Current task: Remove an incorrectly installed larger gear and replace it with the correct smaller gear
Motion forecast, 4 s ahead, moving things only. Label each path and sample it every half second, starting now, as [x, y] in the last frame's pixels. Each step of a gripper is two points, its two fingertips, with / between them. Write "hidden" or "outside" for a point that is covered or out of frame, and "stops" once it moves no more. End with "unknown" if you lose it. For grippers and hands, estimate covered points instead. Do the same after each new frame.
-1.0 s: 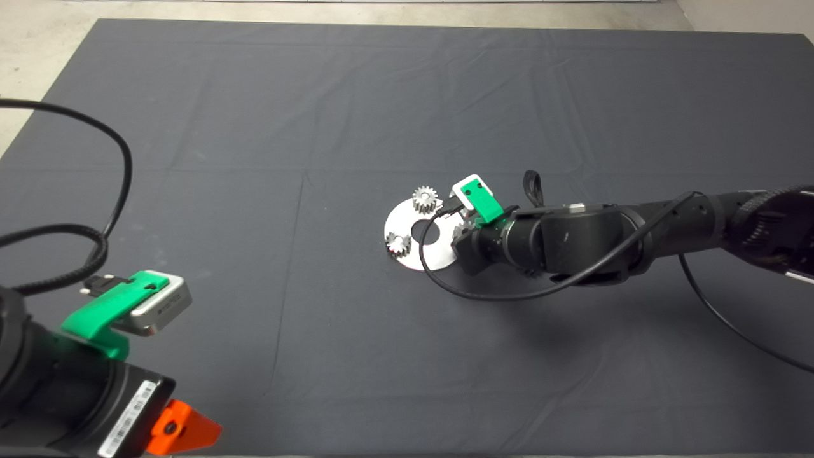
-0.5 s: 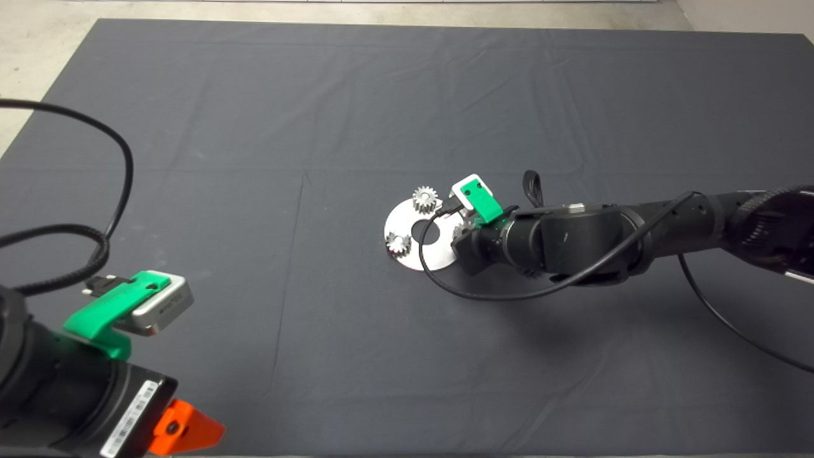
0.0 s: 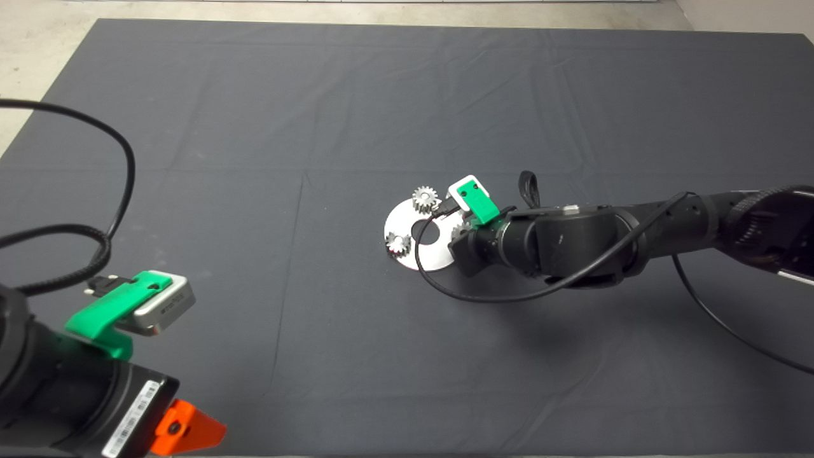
robot's right gripper: [455, 246]/[472, 236] [453, 247]/[470, 237] [453, 251]/[470, 240] [451, 246]/[469, 236] [449, 246]/[466, 237] [448, 248]/[466, 238] [448, 247]/[466, 237] [446, 248]/[468, 236] [488, 231]/[517, 214]

